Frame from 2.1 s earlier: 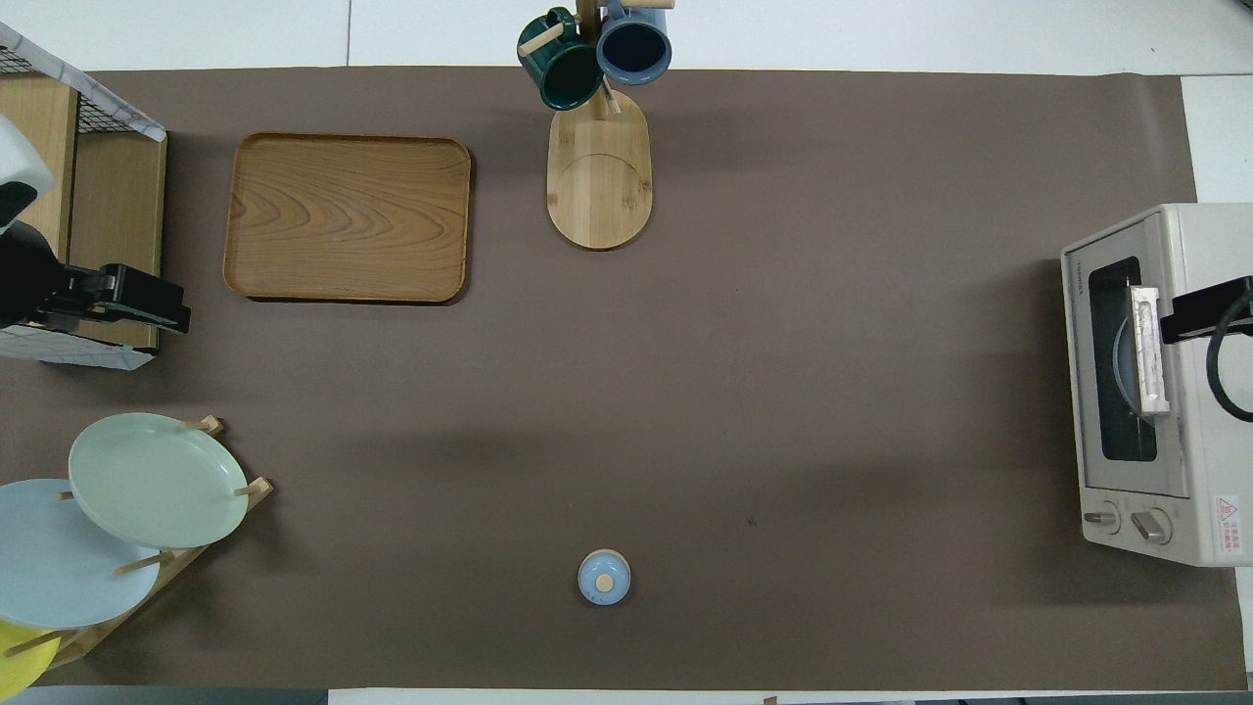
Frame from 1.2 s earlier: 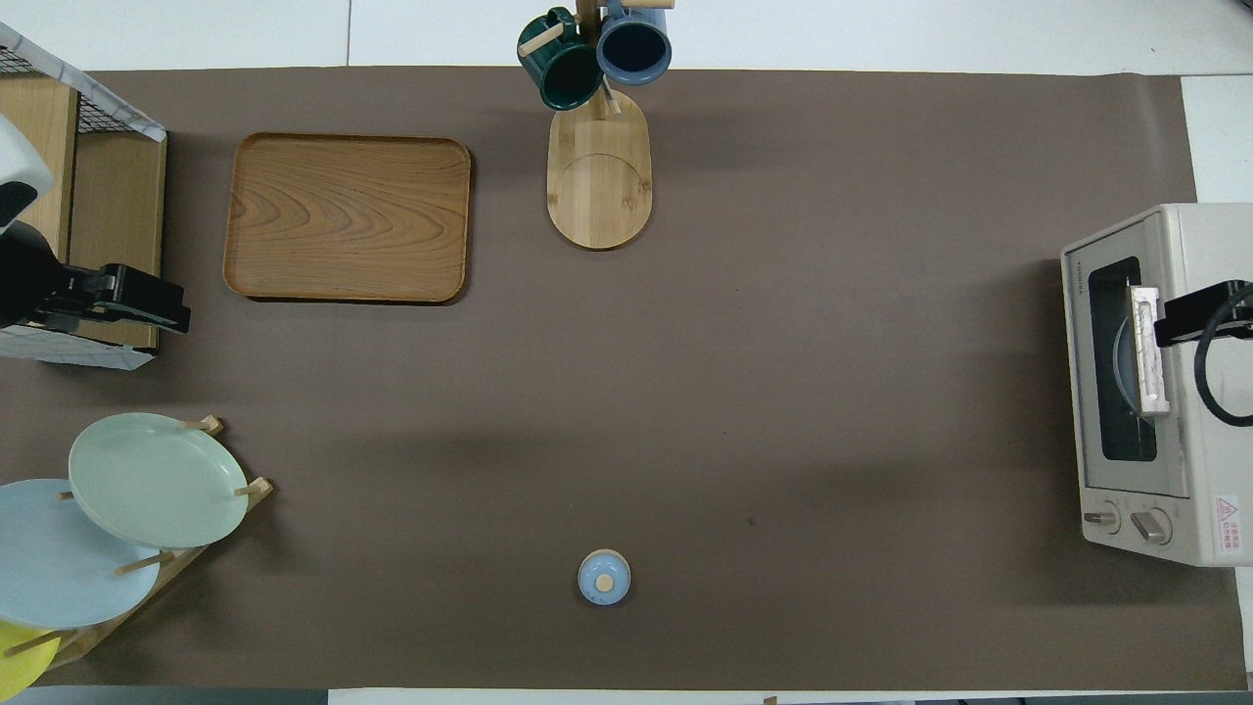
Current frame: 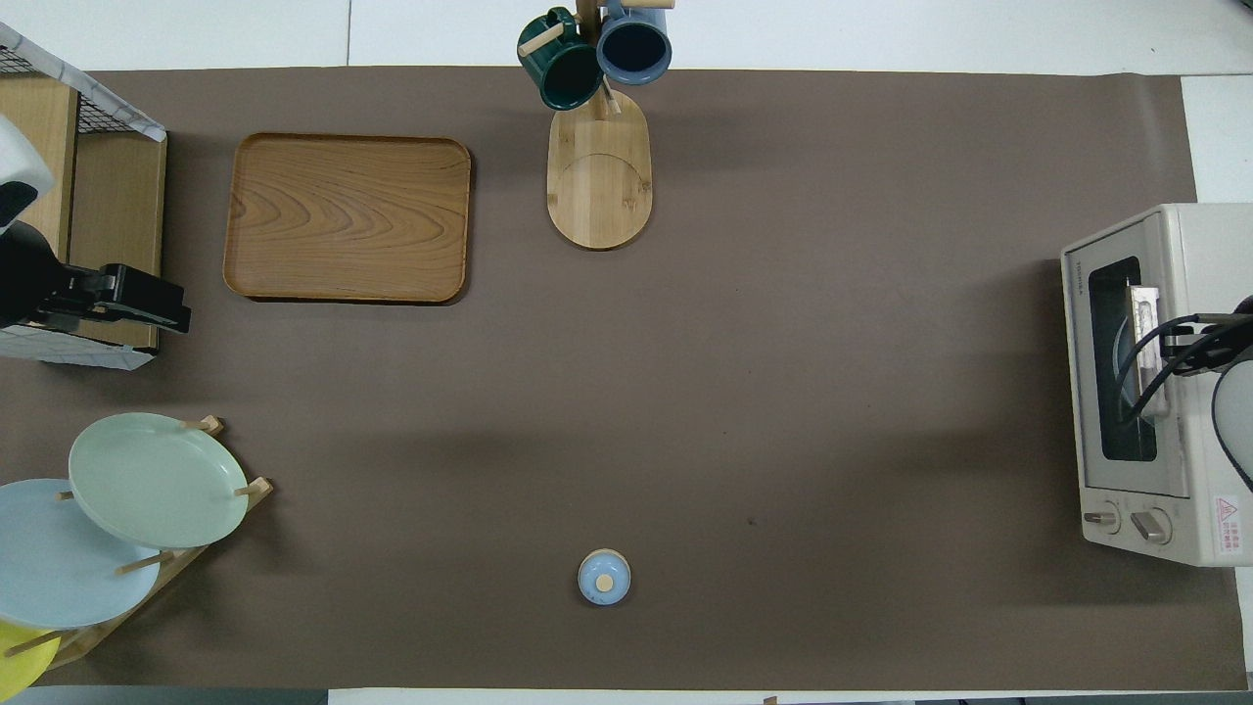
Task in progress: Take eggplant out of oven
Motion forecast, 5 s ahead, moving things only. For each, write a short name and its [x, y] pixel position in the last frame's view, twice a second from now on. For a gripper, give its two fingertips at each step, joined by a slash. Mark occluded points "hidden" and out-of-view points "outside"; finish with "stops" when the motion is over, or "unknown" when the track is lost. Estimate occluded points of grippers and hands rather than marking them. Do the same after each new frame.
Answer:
toaster oven door: [1126, 356] [1125, 356] [1120, 356] [1114, 356] [1085, 358] [1063, 360] [1035, 364] [1021, 366] stops
robot's right gripper: [1182, 365]/[1182, 365] [1158, 363]/[1157, 363] [1144, 364]/[1143, 364] [1131, 363]/[1131, 363] [1073, 358]/[1073, 358] [1030, 354]/[1029, 354] [971, 348]/[970, 348] [940, 353]/[940, 353] [922, 323]/[921, 323] [964, 330]/[920, 325] [1021, 343]/[960, 346]

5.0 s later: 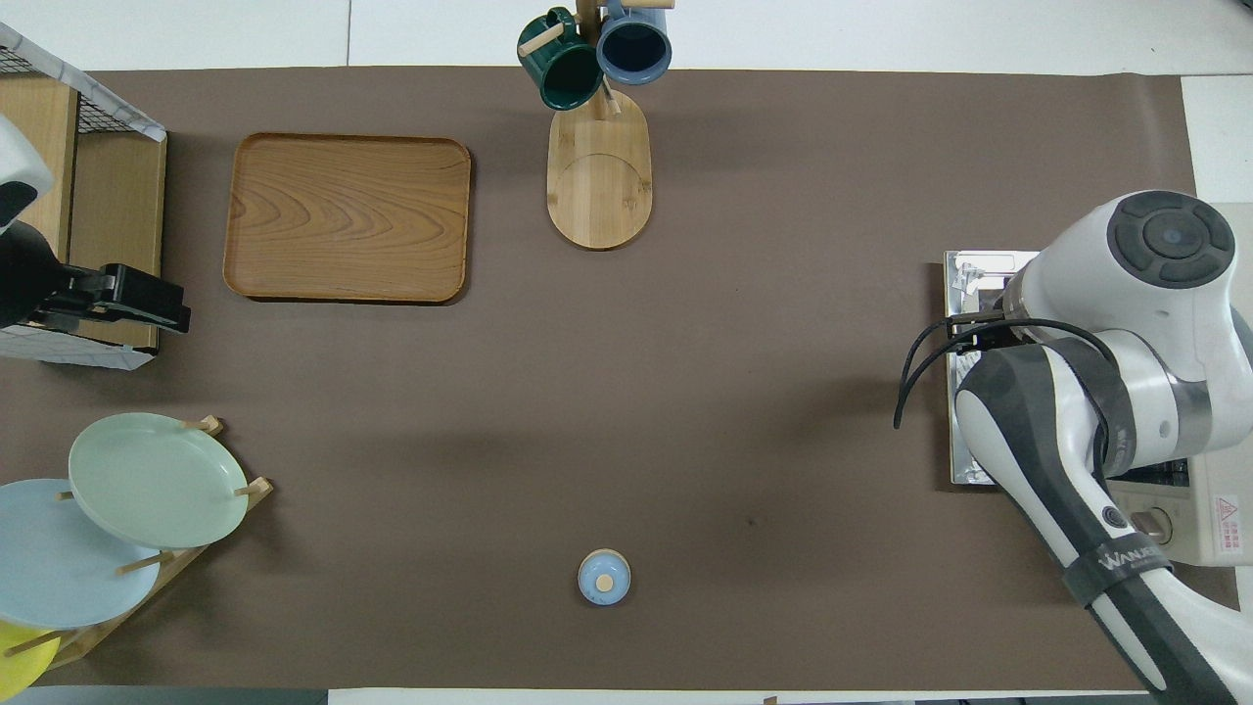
light blue plate: hidden [1112, 356] [1109, 354] [1104, 350] [1077, 315] hidden [677, 304] [635, 323] [624, 340] stops
purple eggplant: hidden hidden hidden hidden hidden hidden [691, 300] [651, 324] hidden [613, 345] [613, 345]
robot's left gripper: [175, 318]/[70, 318] [175, 318]/[70, 318] [175, 318]/[70, 318] [175, 318]/[70, 318] [175, 318]/[70, 318] [175, 318]/[70, 318] [175, 318]/[70, 318] [175, 318]/[70, 318] [176, 320]/[71, 319] [176, 320]/[71, 319] [229, 323]/[125, 317]
robot's right gripper: [1021, 343]/[960, 346] [1081, 350]/[1020, 359] [1058, 351]/[1004, 360] [1035, 366]/[1024, 368] [1006, 338]/[1003, 339] [870, 297]/[867, 297] [639, 296]/[638, 295] [551, 314]/[549, 313] [566, 329]/[545, 323] [628, 315]/[602, 309] [861, 274]/[860, 274]

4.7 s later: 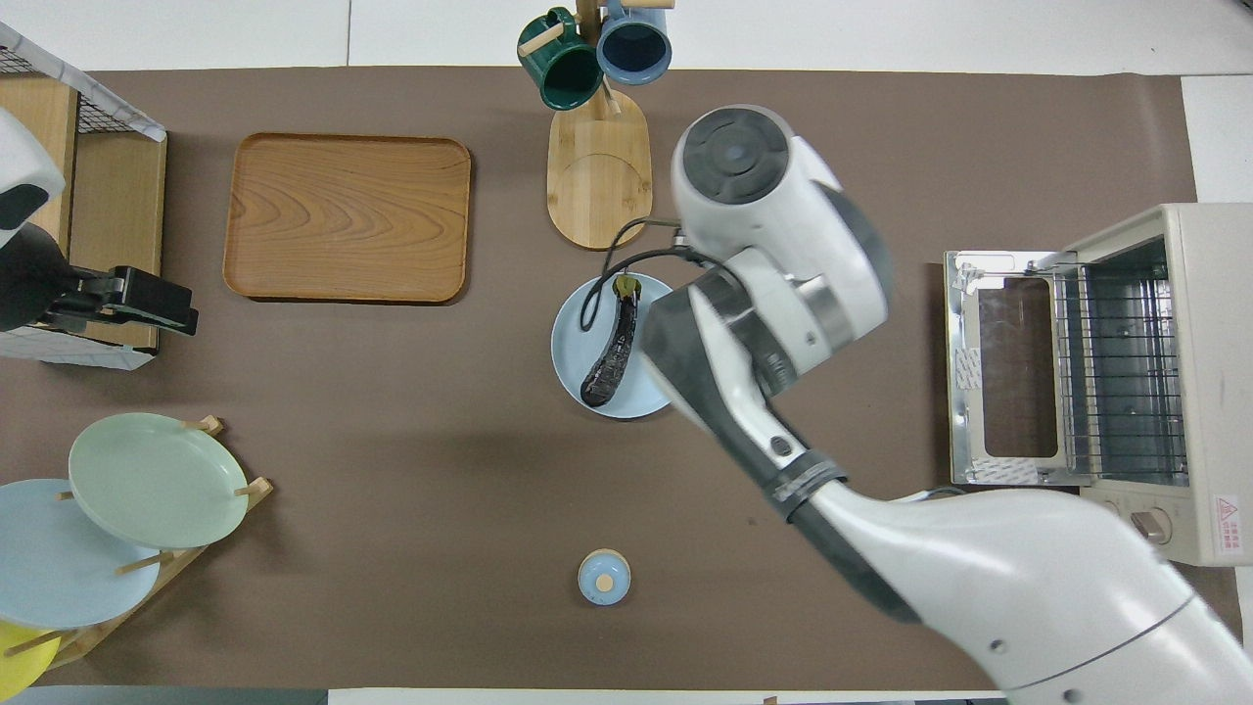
toaster oven door: [1014, 368] [1014, 368] [1014, 368] [1016, 368] [1038, 364] [1097, 358] [1126, 356] stops
purple eggplant: [613, 345] [613, 345] [613, 345] [613, 345] [613, 345] [613, 345] [613, 345] [612, 344] [603, 339] [541, 285] [403, 216]
robot's left gripper: [182, 320]/[78, 318] [303, 327]/[203, 317] [470, 342]/[387, 325] [599, 374]/[526, 355] [624, 369]/[556, 352] [641, 372]/[575, 354] [645, 374]/[582, 359] [635, 379]/[581, 367] [621, 371]/[592, 364] [565, 317]/[533, 314] [420, 246]/[387, 246]
robot's right gripper: [750, 270]/[732, 267] [888, 309]/[888, 308] [913, 349]/[912, 349] [936, 358]/[936, 358] [967, 352]/[967, 352] [1097, 342]/[1095, 342] [1129, 343]/[1117, 343] [1165, 324]/[1100, 326] [1216, 341]/[1110, 342] [1239, 365]/[1130, 364] outside/[1168, 307]

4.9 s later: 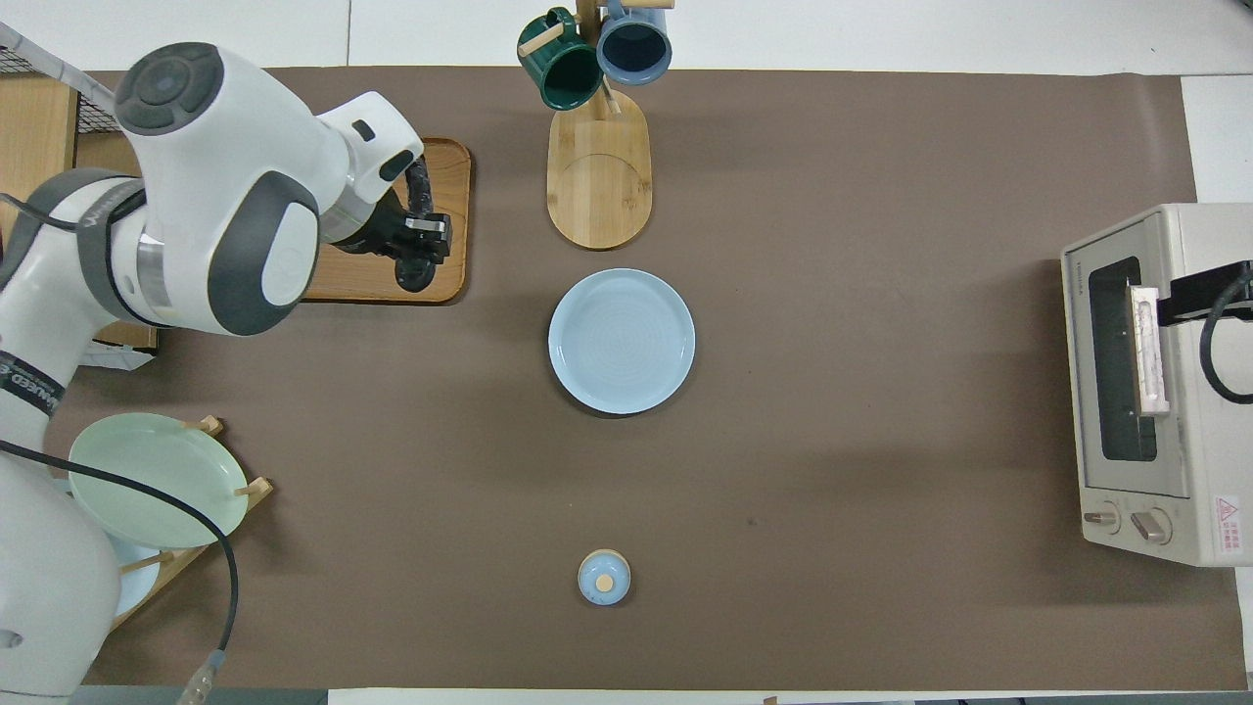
purple eggplant: [415, 219] [325, 194] [323, 186] [326, 194] stops
robot's left gripper: [438, 251]/[404, 250] [341, 227]/[310, 228] [340, 218]/[311, 219] [348, 216]/[285, 217] [338, 202]/[269, 202] [245, 190]/[163, 193] [158, 255]/[58, 258] [161, 321]/[61, 324] [167, 306]/[67, 308] [137, 306]/[30, 308] unknown

